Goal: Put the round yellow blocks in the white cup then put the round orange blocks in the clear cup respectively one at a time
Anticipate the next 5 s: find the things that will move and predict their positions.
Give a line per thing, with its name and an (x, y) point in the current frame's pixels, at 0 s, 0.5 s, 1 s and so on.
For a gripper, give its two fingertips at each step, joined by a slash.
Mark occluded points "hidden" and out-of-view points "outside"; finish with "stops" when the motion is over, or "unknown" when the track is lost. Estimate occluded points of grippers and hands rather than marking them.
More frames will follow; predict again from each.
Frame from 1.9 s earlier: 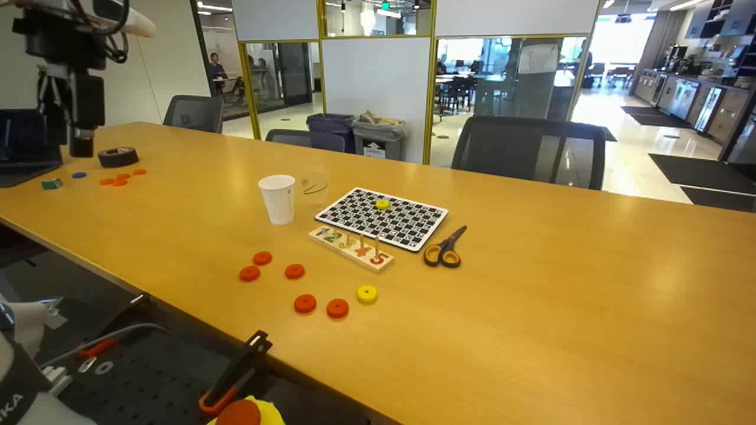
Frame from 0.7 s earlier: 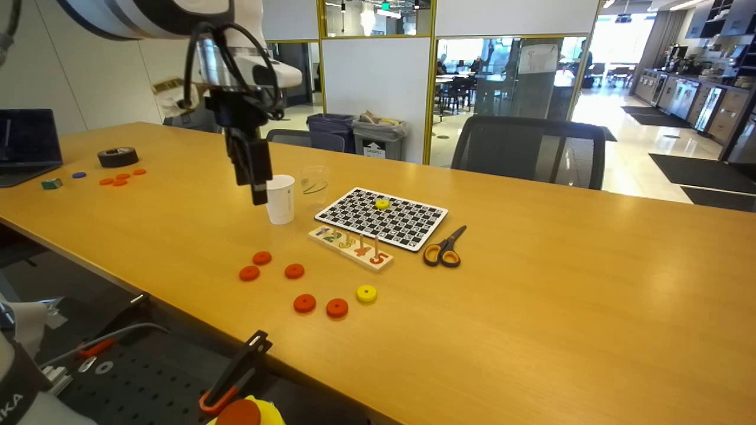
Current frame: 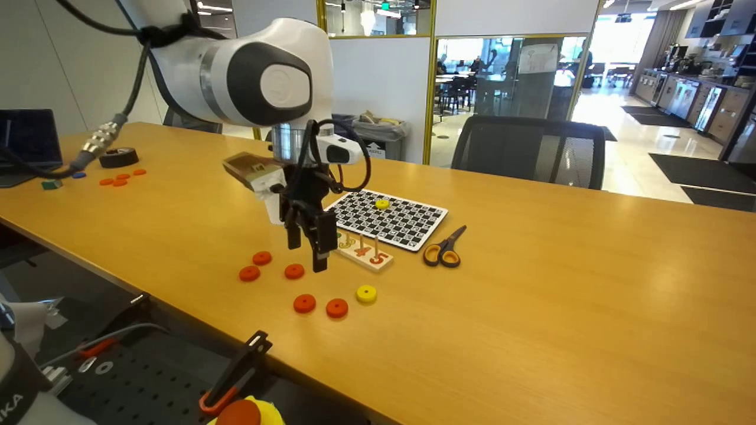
round yellow block: (366, 294) (366, 294) (366, 294) (366, 294) (366, 294) (366, 294) (360, 289) (338, 242) (304, 192) (286, 179) (282, 178)
gripper: (320, 269)/(296, 249) (357, 288)/(331, 264) (379, 300)/(352, 274) (384, 307)/(357, 280) (383, 309)/(356, 281) (378, 306)/(361, 287) (369, 302)/(357, 289) (344, 246)/(334, 236) (310, 194)/(300, 187) (289, 179)/(279, 172) (290, 181)/(280, 175)

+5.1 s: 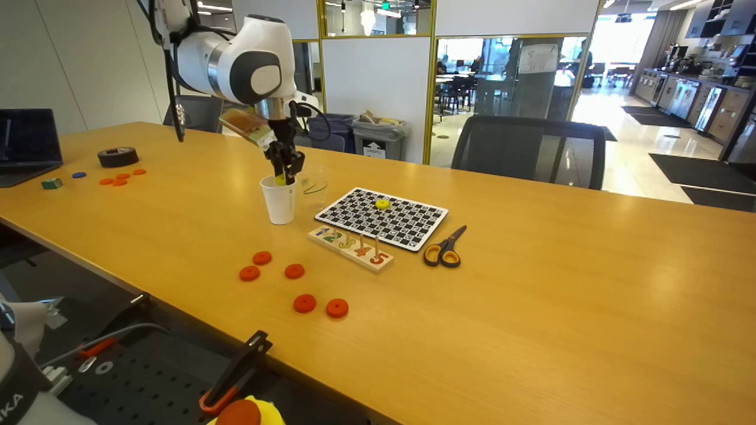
gripper: (291, 183)/(280, 177) (293, 185)/(275, 174) (301, 168)/(285, 151) (327, 158)/(322, 140) (349, 178)/(354, 159) (362, 197)/(376, 179) (364, 202)/(382, 187) (372, 205)/(390, 192) (378, 211)/(396, 197) (383, 208)/(394, 200) (382, 207)/(389, 201)

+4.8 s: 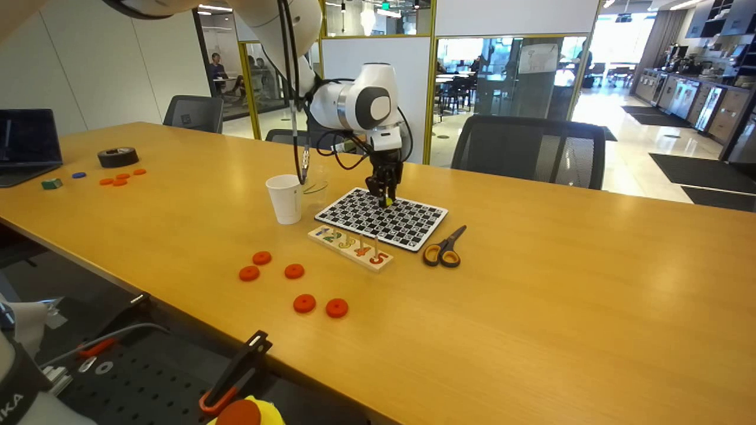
round yellow block: (386, 202) (367, 193) (351, 169) (303, 159) (282, 166) hidden hidden hidden hidden hidden hidden
gripper: (384, 207)/(392, 201) (367, 200)/(374, 194) (354, 173)/(360, 166) (301, 163)/(306, 157) (279, 173)/(283, 167) (282, 178)/(286, 172) (283, 182)/(287, 173) (283, 180)/(281, 170) (271, 184)/(254, 175) (280, 223)/(249, 215) (280, 242)/(242, 238)

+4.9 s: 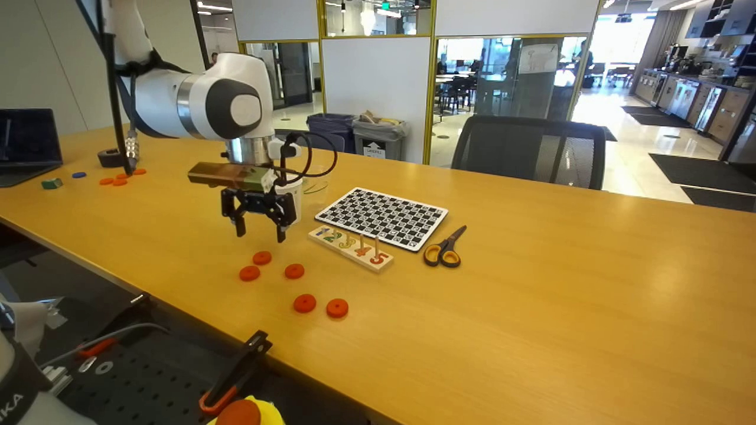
round orange block: (262, 257) (262, 257) (262, 257) (263, 257) (267, 257) (272, 231) (277, 186) (288, 163) (302, 161) (310, 172) (315, 198)
gripper: (281, 240)/(243, 235) (283, 253)/(243, 252) (284, 260)/(243, 260) (285, 258)/(245, 258) (278, 257)/(258, 257) (283, 236)/(266, 235) (288, 180)/(274, 179) (295, 159)/(285, 156) (311, 164)/(302, 159) (314, 168)/(306, 163) (317, 167)/(304, 160)

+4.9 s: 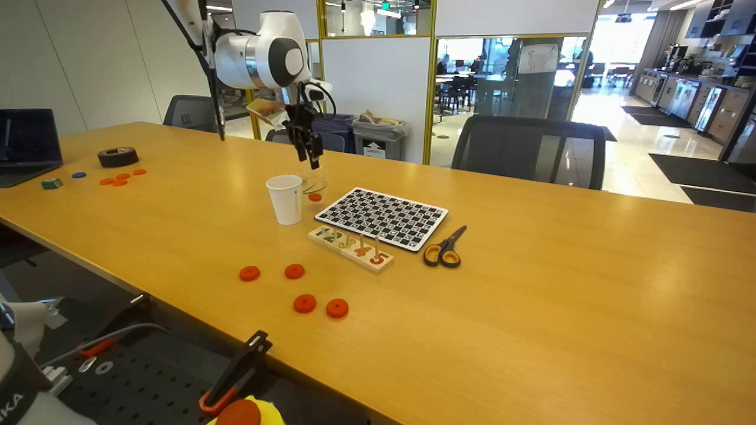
gripper: (316, 167)/(304, 160) (316, 166)/(301, 156) (279, 165)/(261, 157) (265, 212)/(251, 196) (252, 257)/(244, 235) (248, 274)/(242, 251) (251, 283)/(244, 259) (253, 281)/(248, 256) (253, 281)/(248, 257) (253, 276)/(250, 263) (257, 270)/(254, 259)

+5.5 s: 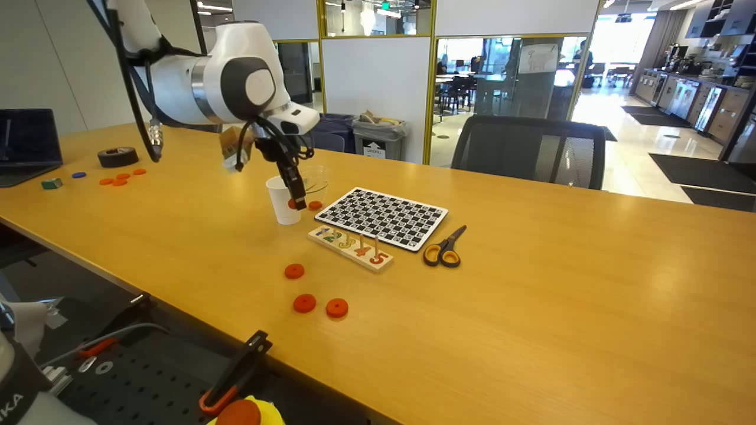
round orange block: (297, 203) (299, 174) (307, 160) (314, 166) (317, 188) (318, 202) (318, 202) (318, 202) hidden hidden hidden
gripper: (301, 208)/(296, 200) (304, 166)/(298, 159) (312, 162)/(306, 156) (321, 170)/(315, 164) (321, 173)/(313, 165) (317, 169)/(306, 160) (310, 192)/(298, 179) (306, 244)/(292, 226) (296, 272)/(283, 248) (299, 282)/(287, 256) (304, 283)/(291, 258)

